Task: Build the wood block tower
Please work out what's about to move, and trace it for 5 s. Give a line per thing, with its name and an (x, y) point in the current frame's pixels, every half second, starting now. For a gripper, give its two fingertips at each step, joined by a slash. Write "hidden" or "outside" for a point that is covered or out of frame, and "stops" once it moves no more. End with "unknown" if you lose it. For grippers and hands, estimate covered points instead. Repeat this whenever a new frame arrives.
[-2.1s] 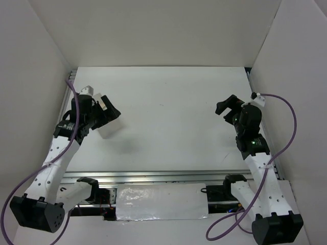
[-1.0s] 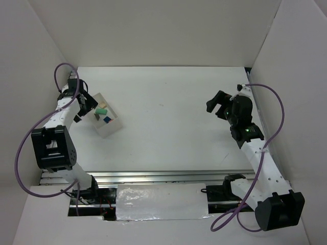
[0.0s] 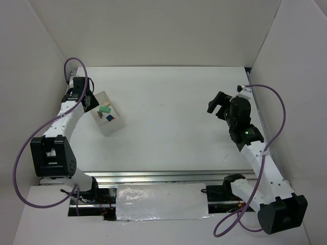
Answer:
white perforated plastic bin: (107, 113) (107, 113) (107, 103) (107, 86) (107, 88) (112, 92) (120, 95) (120, 96) (127, 100) (126, 99) (113, 87)
orange cube: (113, 119) (112, 119) (112, 112) (115, 101) hidden hidden (126, 102) hidden hidden hidden (161, 105)
dark blue cube: (110, 118) (109, 118) (110, 110) (113, 96) hidden hidden hidden (167, 94) (172, 92) stops
dark olive block: (100, 115) (99, 115) (98, 115) hidden hidden hidden hidden (188, 99) (193, 99) stops
left gripper: (98, 104)/(93, 108) (98, 109)/(94, 114) (100, 105)/(96, 109) (102, 90)/(100, 92) (105, 86)/(103, 88) (114, 86)/(113, 88) (122, 88)/(122, 90) (122, 89)/(122, 91) (130, 93)/(130, 96) (128, 91)/(128, 93) (112, 80)/(111, 82)
right gripper: (209, 112)/(218, 117) (210, 112)/(218, 117) (210, 113)/(218, 118) (208, 114)/(217, 119) (209, 115)/(217, 119) (209, 116)/(217, 120) (208, 116)/(216, 121) (207, 117)/(215, 121) stops

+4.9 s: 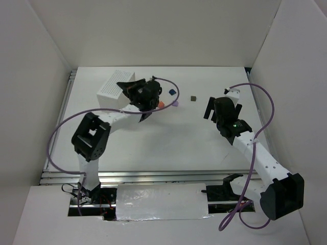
white perforated plastic bin: (116, 91) (104, 74) (104, 88) (103, 102) (103, 109) stops
left gripper: (118, 82)/(117, 84) (92, 72)/(91, 74) (93, 79)/(91, 81) (94, 88)/(91, 88) (95, 89)/(87, 89) (119, 78)/(105, 79) (129, 99)/(116, 99) (133, 102)/(120, 102) (134, 99)/(122, 99) stops
right gripper: (205, 118)/(214, 121) (205, 118)/(213, 121) (202, 118)/(210, 120) (199, 117)/(208, 119) (198, 117)/(206, 118) (194, 115)/(203, 117) (174, 102)/(184, 103) (163, 98)/(175, 97) (154, 101)/(168, 100) (154, 104)/(168, 103) (157, 108)/(165, 108)

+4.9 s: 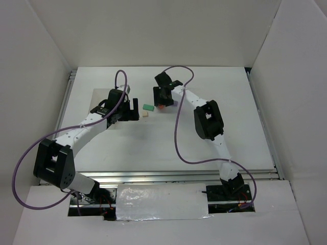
orange cube: (161, 105) (162, 115) (156, 119) (156, 121) (156, 122) (156, 121) (155, 118) (153, 119) (155, 121) stops
left gripper: (135, 99)/(124, 99) (136, 98)/(124, 98) (139, 96)/(147, 113) (146, 99)/(154, 118) (148, 100)/(158, 120) (152, 109)/(158, 120) (155, 114)/(155, 118) (156, 116)/(150, 118) (159, 119)/(152, 121) stops
right gripper: (157, 106)/(165, 105) (159, 115)/(166, 116) (158, 117)/(156, 122) (158, 118)/(155, 125) (158, 119)/(155, 125) (161, 115)/(155, 125) (163, 110)/(154, 125) (181, 117)/(185, 122) (195, 119)/(205, 120) (198, 118)/(207, 120) (198, 119)/(207, 121)

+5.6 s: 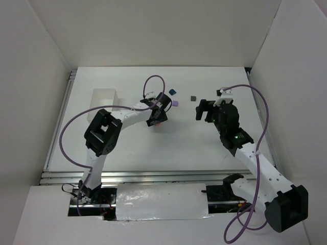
orange cube: (157, 123) (159, 121) (161, 122) (161, 120) hidden hidden hidden (162, 116) stops
left gripper: (161, 121)/(154, 125) (163, 120)/(156, 123) (164, 121)/(157, 125) (165, 119)/(158, 123) (166, 119)/(158, 122) (166, 118)/(159, 122) (162, 112)/(156, 119) (145, 96)/(149, 113) (129, 99)/(136, 118) (121, 103)/(130, 121) (121, 103)/(130, 121)
right gripper: (198, 119)/(207, 121) (197, 120)/(206, 121) (197, 120)/(206, 121) (198, 120)/(207, 121) (198, 121)/(207, 122) (198, 121)/(207, 122) (197, 121)/(206, 122) (195, 120)/(205, 121) (182, 100)/(193, 102) (168, 97)/(181, 99) (166, 101)/(180, 103)

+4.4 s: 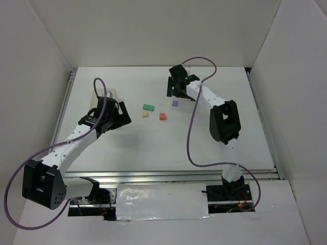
purple cube: (175, 103) (175, 103) (175, 103) (176, 106) (173, 112) (171, 117) stops
left gripper: (121, 103)/(129, 121) (121, 104)/(130, 121) (121, 103)/(130, 121) (121, 103)/(131, 121) (123, 105)/(132, 123) (125, 106)/(134, 124) (127, 107)/(136, 125) stops
right gripper: (169, 96)/(181, 97) (165, 100)/(181, 103) (170, 102)/(179, 104) (173, 105)/(181, 106) (170, 112)/(178, 112) (168, 117)/(175, 117) (167, 117)/(177, 118) (174, 118)/(180, 119) (177, 120)/(182, 120) (176, 119)/(180, 120) (174, 118)/(178, 119)

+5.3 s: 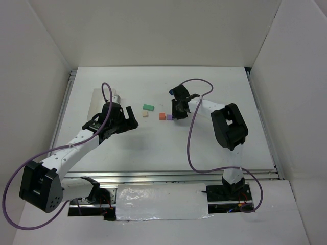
small tan wood block: (145, 114) (145, 114) (145, 114) (145, 114) (145, 114) (145, 114) (145, 114) (145, 114) (145, 114) (148, 112) (167, 108)
left gripper: (128, 107)/(136, 125) (128, 107)/(136, 125) (128, 107)/(136, 125) (128, 107)/(136, 125) (127, 107)/(136, 125) (112, 108)/(124, 126) (110, 112)/(122, 129) (111, 113)/(123, 130) (111, 113)/(124, 129) stops
right gripper: (173, 118)/(177, 119) (172, 117)/(177, 118) (171, 116)/(176, 117) (171, 115)/(176, 116) (171, 112)/(179, 113) (139, 105)/(150, 104) (136, 112)/(150, 110) (137, 114)/(150, 113) (141, 114)/(149, 113) (145, 112)/(152, 111) (164, 108)/(171, 109)

